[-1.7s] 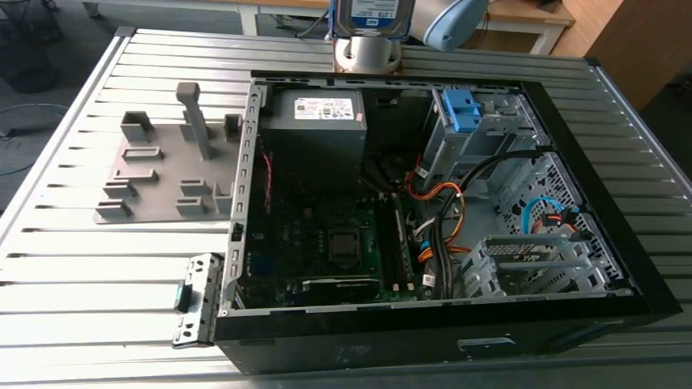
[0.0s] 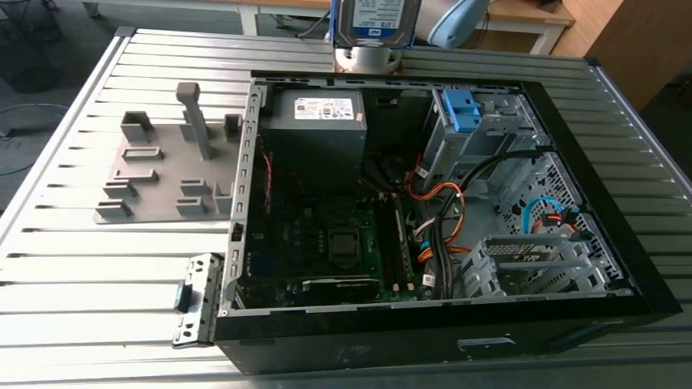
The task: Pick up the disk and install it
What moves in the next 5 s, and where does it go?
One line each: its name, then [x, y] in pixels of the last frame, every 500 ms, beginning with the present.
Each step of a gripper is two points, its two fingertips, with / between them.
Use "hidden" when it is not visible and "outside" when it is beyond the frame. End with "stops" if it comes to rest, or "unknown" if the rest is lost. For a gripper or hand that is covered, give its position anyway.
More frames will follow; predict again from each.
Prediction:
hard disk in blue caddy: [374, 4] [375, 5] [376, 6] [377, 8] [379, 9] [380, 10] [381, 11] [383, 12] stops

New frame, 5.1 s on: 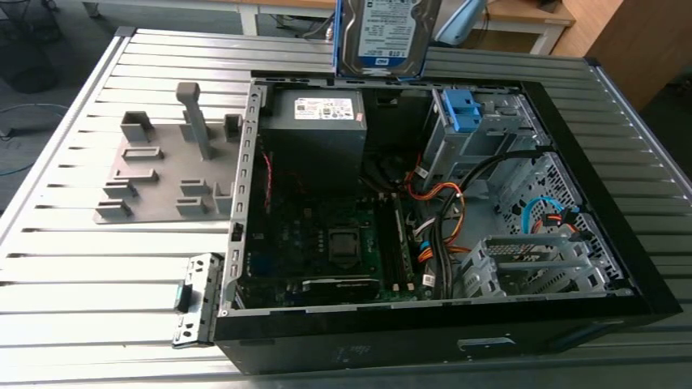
gripper: outside outside outside outside outside outside outside stops

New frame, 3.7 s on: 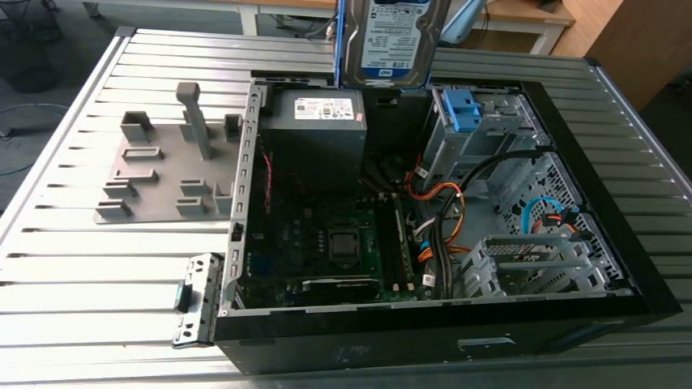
hard disk in blue caddy: [391, 24] [392, 25] [392, 26] [393, 27] [393, 28] [394, 29] [395, 30] [396, 31] [396, 33] stops
gripper: outside outside/[384, 1] outside/[385, 2] outside/[385, 3] outside/[386, 4] outside/[386, 5] outside/[387, 6] outside/[387, 8] outside/[388, 10] stops

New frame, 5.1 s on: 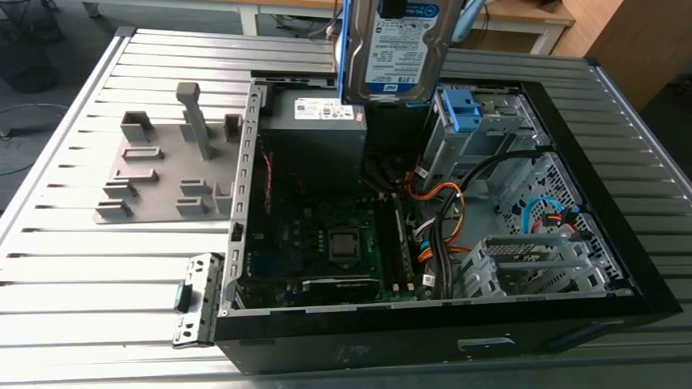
hard disk in blue caddy: [398, 37] [399, 39] [399, 42] [400, 44] [401, 46] [401, 48] [402, 50] [403, 52] [403, 55] stops
gripper: outside/[390, 14] [386, 4]/[391, 19] [387, 7]/[391, 22] [387, 10]/[392, 25] [388, 12]/[392, 28] [388, 15]/[393, 31] [389, 17]/[393, 33] [390, 20]/[394, 36] [390, 22]/[395, 39] [391, 25]/[395, 42] [391, 28]/[396, 45]

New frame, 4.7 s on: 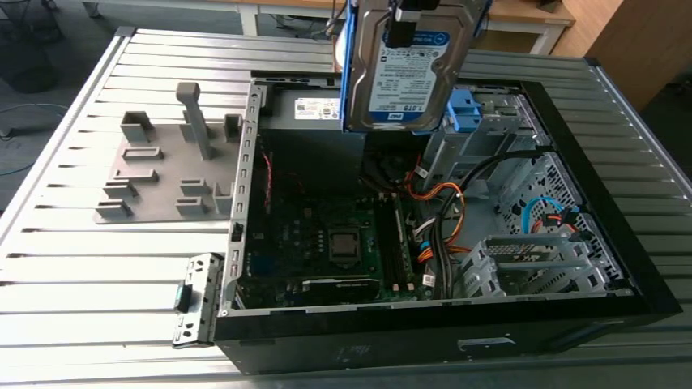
hard disk in blue caddy: [404, 58] [405, 61] [406, 63] [407, 66] [408, 68] [408, 71] [410, 74] [411, 78] [412, 81] [412, 84] [413, 86]
gripper: [391, 26]/[396, 43] [391, 29]/[396, 46] [392, 31]/[397, 49] [393, 34]/[398, 52] [393, 37]/[399, 56] [394, 40]/[399, 59] [395, 43]/[400, 62] [395, 46]/[401, 65] [396, 50]/[401, 69] [397, 53]/[402, 73] [397, 55]/[403, 76]

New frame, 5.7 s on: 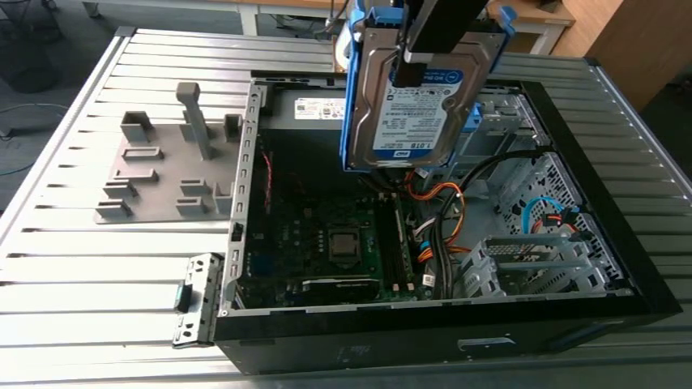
hard disk in blue caddy: [415, 92] [416, 96] [418, 103] [425, 111] [438, 118] [450, 124] [461, 137] [473, 150] [485, 161] [498, 173] [505, 180]
gripper: [398, 61]/[404, 82] [398, 66]/[404, 87] [399, 73]/[405, 95] [404, 83]/[411, 106] [420, 90]/[427, 113] [432, 98]/[440, 122] [444, 110]/[453, 135] [456, 123]/[466, 149] [469, 137]/[480, 164] [486, 148]/[497, 176] [503, 159]/[516, 188]

